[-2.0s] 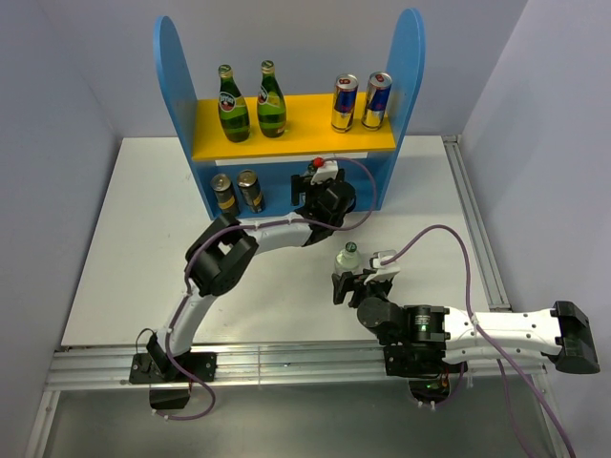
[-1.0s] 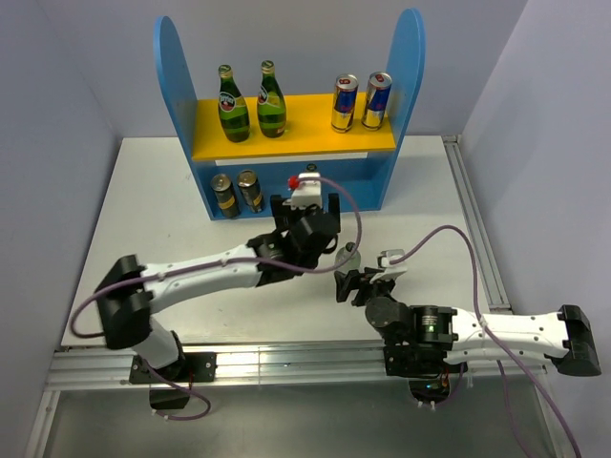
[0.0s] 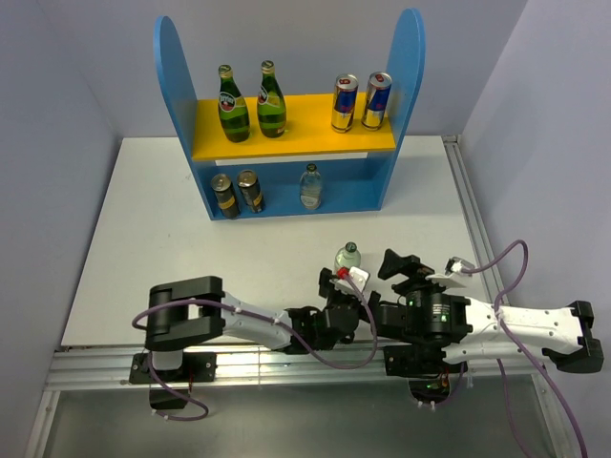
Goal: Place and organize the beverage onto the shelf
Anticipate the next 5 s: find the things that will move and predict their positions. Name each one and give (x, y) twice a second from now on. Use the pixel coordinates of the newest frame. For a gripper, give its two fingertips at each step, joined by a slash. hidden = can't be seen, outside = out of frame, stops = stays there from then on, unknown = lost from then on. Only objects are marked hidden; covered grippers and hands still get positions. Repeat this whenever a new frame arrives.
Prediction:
clear glass bottle with green cap: (310, 187) (310, 187) (310, 187) (310, 187) (310, 186) (308, 185) (301, 181) (296, 180) stops
clear glass bottle with green cap: (347, 262) (349, 248) hidden hidden hidden hidden hidden hidden hidden hidden (341, 189)
robot's left gripper: (342, 275)/(374, 290) (336, 247)/(368, 257) (344, 235)/(368, 241) (342, 227)/(364, 233) (322, 199)/(343, 204) (330, 187)/(351, 191) (320, 178)/(341, 179) (316, 177)/(343, 178) (323, 179)/(352, 181) (331, 177)/(363, 179) (289, 187)/(323, 187)
robot's right gripper: (389, 250)/(417, 263) (387, 253)/(418, 265) (387, 254)/(418, 266) (387, 254)/(418, 266) (385, 255)/(417, 266) (383, 256)/(416, 266) (382, 256)/(415, 266) (381, 257)/(414, 266) (379, 257)/(413, 266) stops

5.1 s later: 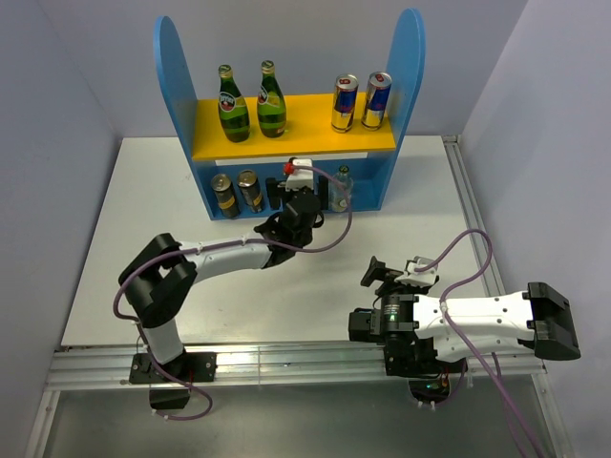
clear glass bottle with green cap: (341, 189) (341, 189) (341, 189) (341, 189) (341, 189) (341, 189) (342, 189) (346, 188) (351, 188) (358, 188) (357, 188)
robot's left gripper: (282, 185)/(316, 184) (269, 179)/(301, 177) (275, 168)/(306, 166) (278, 164)/(308, 161) (287, 163)/(300, 161) (289, 163)/(299, 161) (310, 171)/(320, 171) (318, 168)/(327, 168) (318, 168)/(338, 169) (311, 183)/(341, 185) (298, 191)/(329, 193)

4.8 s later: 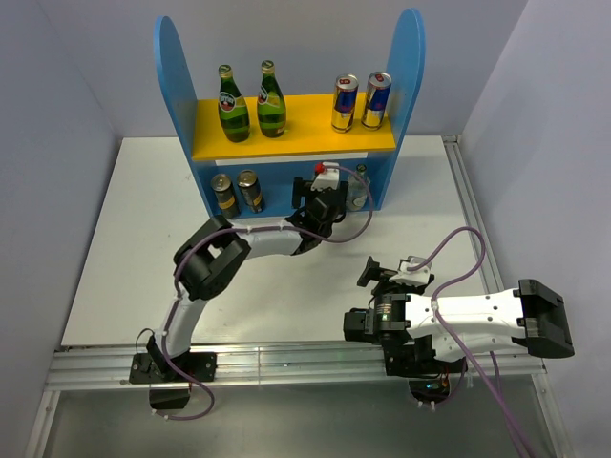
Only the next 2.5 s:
robot's left gripper: (302, 189)/(332, 192) (296, 198)/(330, 199) (248, 233)/(288, 231) (177, 222)/(211, 216) stops
robot's right gripper: (372, 256)/(407, 264) (369, 255)/(404, 263) (337, 222)/(377, 231) (401, 210)/(436, 215) (403, 214)/(439, 217) (406, 217)/(442, 219)

